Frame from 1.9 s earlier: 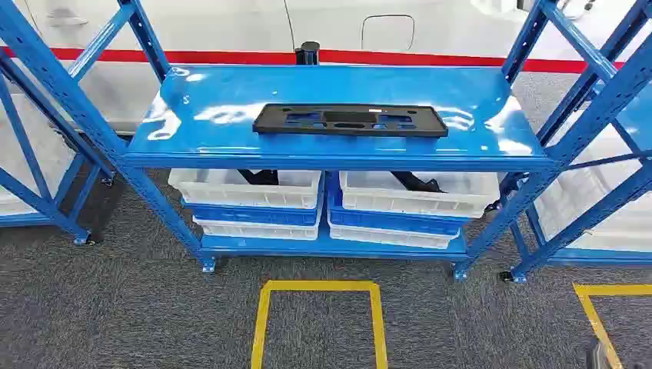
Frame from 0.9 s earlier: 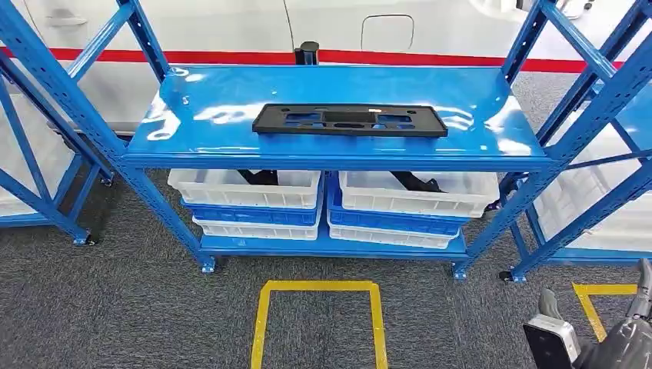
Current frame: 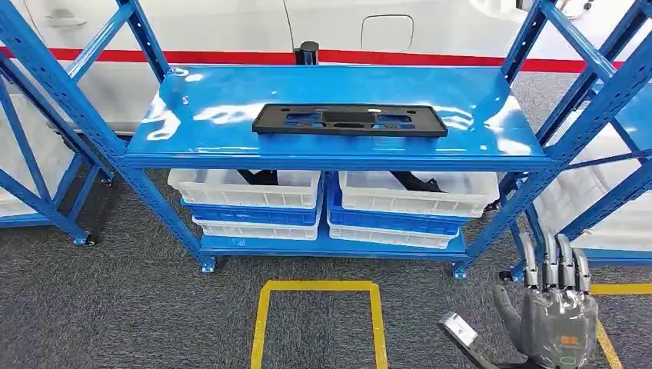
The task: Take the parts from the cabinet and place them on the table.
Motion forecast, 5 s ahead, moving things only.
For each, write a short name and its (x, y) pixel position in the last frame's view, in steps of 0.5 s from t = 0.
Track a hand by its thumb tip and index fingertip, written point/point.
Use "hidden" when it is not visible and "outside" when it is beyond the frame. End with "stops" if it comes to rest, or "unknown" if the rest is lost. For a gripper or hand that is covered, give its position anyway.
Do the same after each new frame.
black license plate bracket: (349, 119) (349, 119) (349, 119) (349, 119) (349, 119) (341, 125) (308, 133) (304, 157) (302, 184) (312, 212) (323, 229)
right hand: (497, 286)/(524, 233) (475, 283)/(492, 230) (469, 282)/(483, 230) (469, 282)/(484, 230) (471, 277)/(488, 225) (474, 276)/(496, 226) (471, 273)/(492, 222) (472, 274)/(494, 223) (469, 274)/(491, 224) (457, 275)/(476, 223) (439, 274)/(455, 221)

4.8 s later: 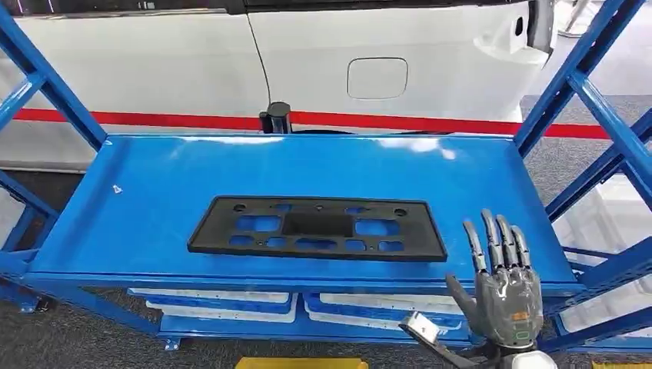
black license plate bracket: (319, 228) (329, 230) (339, 233) (344, 232) (344, 231) (344, 231) (344, 231) (343, 231) (339, 233) (339, 245) (336, 225)
right hand: (449, 275)/(467, 222) (424, 272)/(436, 218) (399, 269)/(406, 214) (402, 265)/(411, 208) (412, 263)/(424, 206) (412, 259)/(421, 202) (412, 256)/(416, 200) (413, 253)/(416, 210) (418, 245)/(422, 220) (419, 245)/(422, 221) (428, 238)/(431, 214)

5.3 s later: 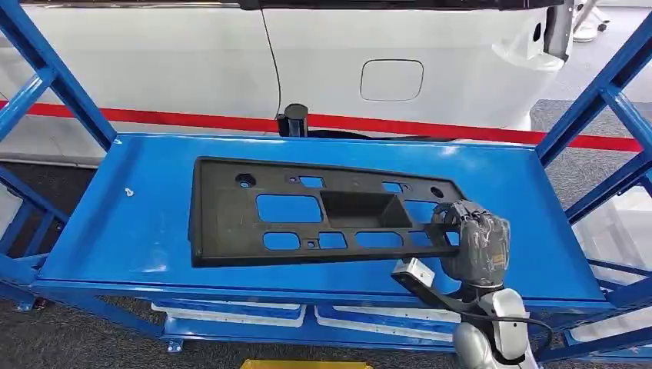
black license plate bracket: (334, 213) (338, 211) (349, 199) (428, 181) (523, 162) (581, 151) (583, 153) (606, 163) (616, 181) (619, 188) (619, 192)
right hand: (433, 233)/(437, 210) (446, 233)/(447, 208) (469, 233)/(467, 208) (482, 224)/(491, 211) (492, 212)/(515, 216) (498, 206)/(531, 219) (500, 208)/(533, 221) (532, 216)/(561, 230) (550, 231)/(577, 244) (555, 235)/(580, 248) (557, 239)/(582, 252)

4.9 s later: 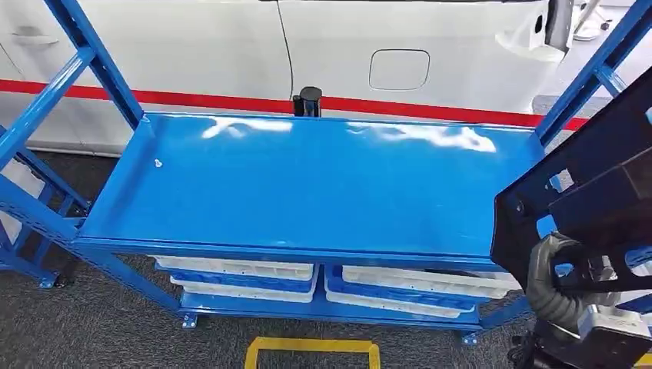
black license plate bracket: (621, 194) (610, 187) (598, 180) (606, 168) (591, 161) (583, 153) (583, 171) (589, 182) (583, 181) (595, 195) (607, 208)
right hand: (558, 237)/(583, 251) (550, 244)/(577, 255) (542, 250)/(571, 259) (546, 246)/(573, 254) (541, 247)/(570, 250) (541, 258)/(573, 250) (537, 284)/(569, 276) (529, 288)/(561, 285) (525, 284)/(556, 284) (529, 281)/(561, 285) (533, 278)/(565, 286)

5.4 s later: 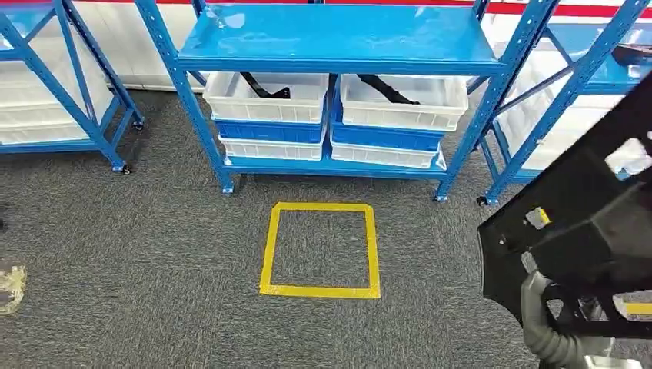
black license plate bracket: (616, 219) (581, 183) (581, 199) (562, 199) (564, 176) (565, 158) (562, 158) (566, 153) (551, 152) (536, 152) (518, 151)
right hand: (537, 275)/(568, 287) (526, 275)/(555, 281) (526, 280)/(554, 284) (509, 287)/(538, 285) (508, 264)/(536, 268) (506, 245)/(535, 254) (506, 243)/(534, 252) (508, 240)/(536, 249) (487, 245)/(517, 250) (471, 250)/(502, 252) (455, 256)/(486, 256)

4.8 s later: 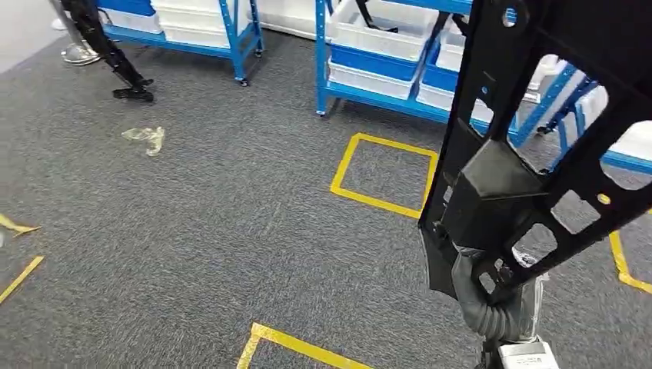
black license plate bracket: (527, 153) (504, 148) (504, 133) (586, 173) (581, 178) (601, 194) (591, 189) (589, 180) (601, 181) (604, 185) (601, 189)
right hand: (467, 254)/(498, 255) (437, 260)/(469, 259) (454, 245)/(486, 241) (503, 260)/(534, 268) (504, 266)/(536, 275) (517, 269)/(549, 279) (520, 270)/(551, 279) (527, 264)/(558, 271) (541, 261)/(573, 268) (543, 263)/(576, 270) (538, 264)/(570, 271)

